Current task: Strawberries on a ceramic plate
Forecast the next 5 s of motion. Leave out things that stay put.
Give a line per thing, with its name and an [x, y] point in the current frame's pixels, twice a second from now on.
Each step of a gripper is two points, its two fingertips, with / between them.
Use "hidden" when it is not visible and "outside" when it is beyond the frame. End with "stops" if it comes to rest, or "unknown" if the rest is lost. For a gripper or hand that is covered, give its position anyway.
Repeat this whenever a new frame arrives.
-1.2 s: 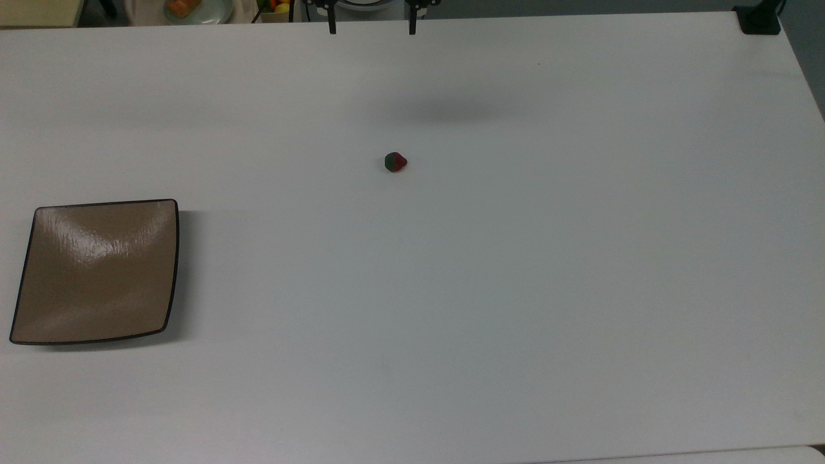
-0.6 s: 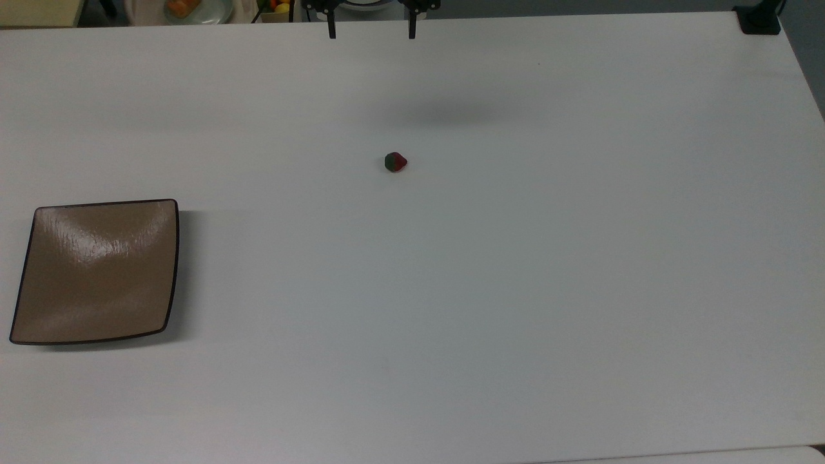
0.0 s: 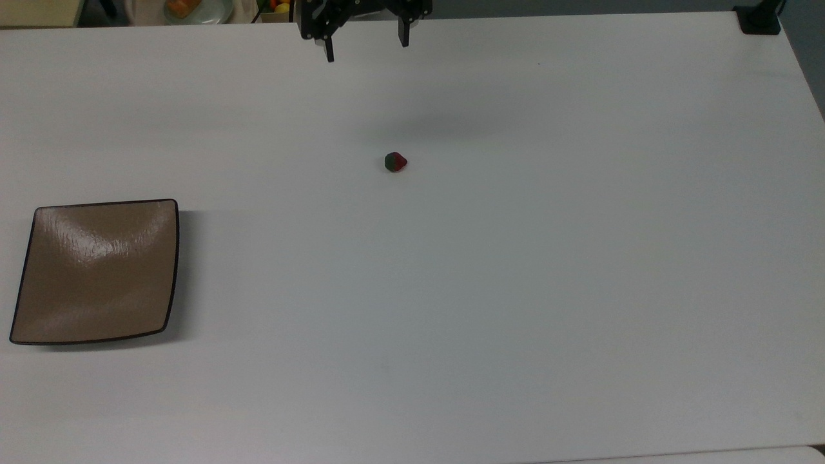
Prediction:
small red strawberry: [396, 162] [396, 162] [396, 162] [396, 162] hidden hidden hidden [371, 159] [310, 155] [223, 158] [162, 202]
gripper: [332, 55]/[399, 42] [339, 89]/[398, 66] [347, 133]/[401, 110] [367, 149]/[415, 125] [378, 165]/[423, 140] [374, 177]/[414, 154] [384, 173]/[400, 163] [370, 172]/[388, 162] [298, 163]/[324, 157] [210, 164]/[237, 158] [143, 212]/[171, 208]

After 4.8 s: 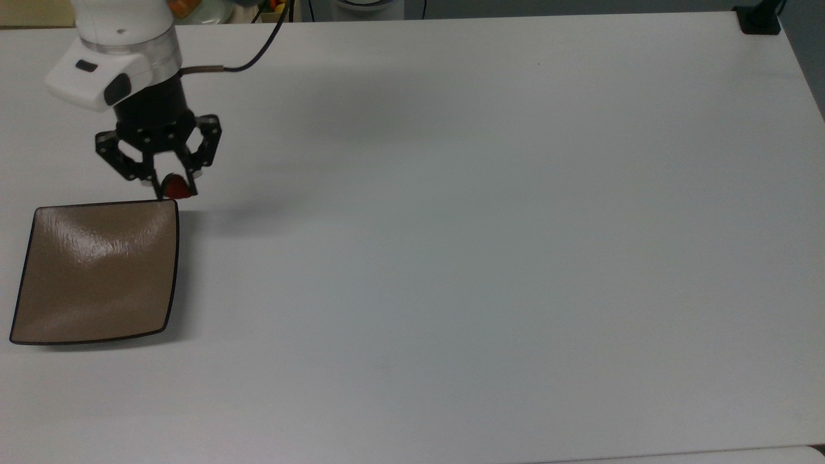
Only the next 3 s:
small red strawberry: [175, 187] [133, 234] [123, 257] [116, 265] [95, 275] stops
gripper: [163, 195]/[191, 190] [120, 242]/[148, 239] [108, 265]/[135, 263] [98, 265]/[144, 260] [69, 251]/[142, 247] [105, 152]/[178, 146] [220, 39]/[292, 39]

